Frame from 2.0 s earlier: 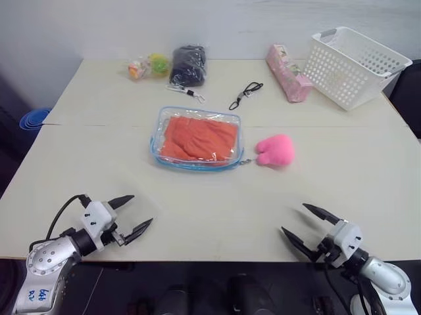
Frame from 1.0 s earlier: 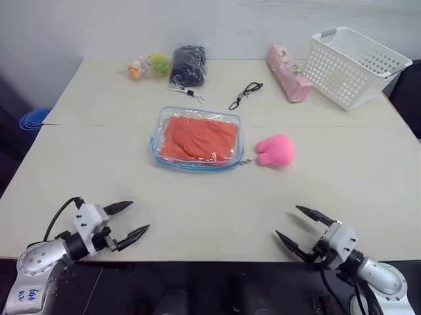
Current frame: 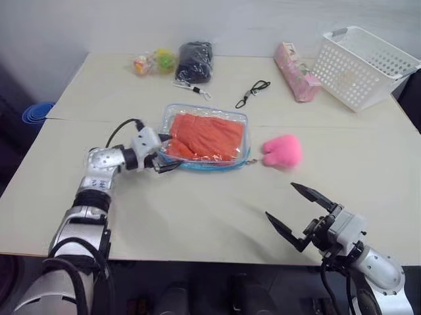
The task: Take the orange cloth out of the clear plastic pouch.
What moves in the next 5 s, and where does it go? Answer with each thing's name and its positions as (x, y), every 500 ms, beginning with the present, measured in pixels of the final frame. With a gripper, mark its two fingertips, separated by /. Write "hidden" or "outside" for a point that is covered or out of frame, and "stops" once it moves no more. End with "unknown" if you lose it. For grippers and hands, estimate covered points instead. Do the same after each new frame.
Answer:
clear plastic pouch with blue trim: (205, 137) (206, 137) (207, 136) (213, 137) (235, 152) (248, 160) (262, 169) stops
orange cloth: (205, 138) (206, 138) (208, 137) (213, 138) (234, 153) (247, 161) (261, 170) stops
pink plush keychain: (282, 151) (283, 151) (285, 152) (285, 152) (302, 156) (315, 160) (327, 163) (328, 164) (330, 163) (306, 188) (281, 213)
left gripper: (172, 136)/(182, 162) (173, 138)/(179, 164) (169, 140)/(172, 167) (185, 157)/(187, 165) (207, 173)/(208, 182) (221, 178)/(223, 197) (235, 183)/(238, 212) (227, 175)/(227, 208) (221, 176)/(218, 210) (221, 181)/(219, 214) (220, 186)/(219, 219)
right gripper: (291, 182)/(265, 211) (296, 186)/(270, 214) (303, 188)/(274, 215) (311, 201)/(281, 226) (331, 205)/(298, 228) (346, 201)/(312, 222) (361, 198)/(326, 216) (354, 176)/(335, 187) (333, 156)/(334, 161) (316, 185)/(315, 190) (297, 210)/(294, 219)

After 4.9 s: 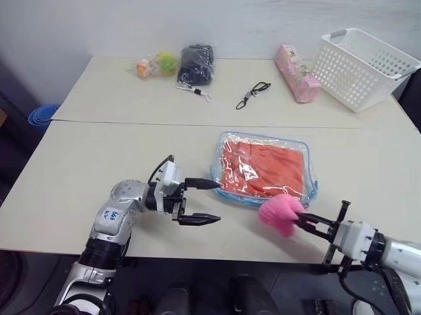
clear plastic pouch with blue trim: (264, 170) (263, 169) (261, 169) (260, 168) (258, 167) (257, 166) (261, 164) (266, 163) (269, 163) (272, 164) (274, 165)
orange cloth: (262, 171) (261, 170) (260, 169) (259, 168) (258, 166) (257, 165) (261, 164) (265, 163) (268, 163) (272, 165) (274, 165)
pink plush keychain: (282, 213) (279, 214) (277, 214) (276, 214) (278, 216) (279, 217) (229, 197) (180, 177) (162, 169) (171, 167) (178, 165)
left gripper: (221, 186)/(221, 219) (215, 189)/(212, 223) (208, 193)/(204, 228) (215, 200)/(207, 236) (249, 199)/(244, 228) (274, 201)/(272, 218) (222, 186)/(220, 197) (170, 171)/(169, 176) (164, 163)/(163, 172) (207, 158)/(203, 183) (243, 161)/(239, 188)
right gripper: (296, 213)/(293, 220) (301, 197)/(299, 212) (305, 181)/(305, 204) (305, 178)/(306, 198) (302, 183)/(303, 194) (299, 187)/(301, 191) (304, 188)/(306, 191) (308, 189)/(310, 192) (313, 190)/(310, 198) (321, 195)/(305, 216) (327, 204)/(302, 233)

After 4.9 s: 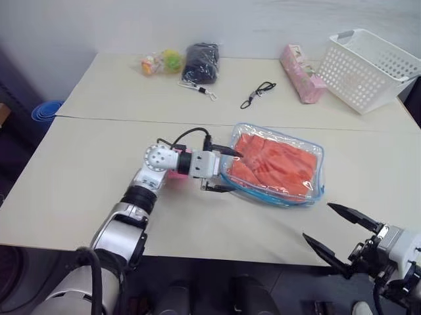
clear plastic pouch with blue trim: (274, 165) (274, 165) (270, 165) (267, 164) (266, 163) (264, 162) (262, 163) (258, 164) (257, 164) (256, 164) (252, 165)
orange cloth: (274, 165) (274, 165) (269, 165) (265, 165) (263, 164) (261, 163) (303, 155) (354, 144) (372, 166) (374, 189) (381, 199)
left gripper: (243, 156)/(238, 189) (243, 179)/(241, 184) (243, 175)/(242, 179) (243, 171)/(243, 174) (247, 173)/(247, 175) (251, 173)/(250, 175) (243, 172)/(242, 174) (233, 169)/(233, 172) (233, 172)/(232, 174) (222, 173)/(222, 186) (199, 171)/(203, 203)
right gripper: (327, 203)/(303, 233) (328, 207)/(301, 235) (300, 192)/(277, 213) (271, 176)/(253, 192) (262, 172)/(250, 182) (253, 167)/(250, 170) (304, 156)/(301, 160) (364, 141)/(361, 145) (380, 171)/(378, 176) (381, 200)/(375, 216) (392, 208)/(378, 243)

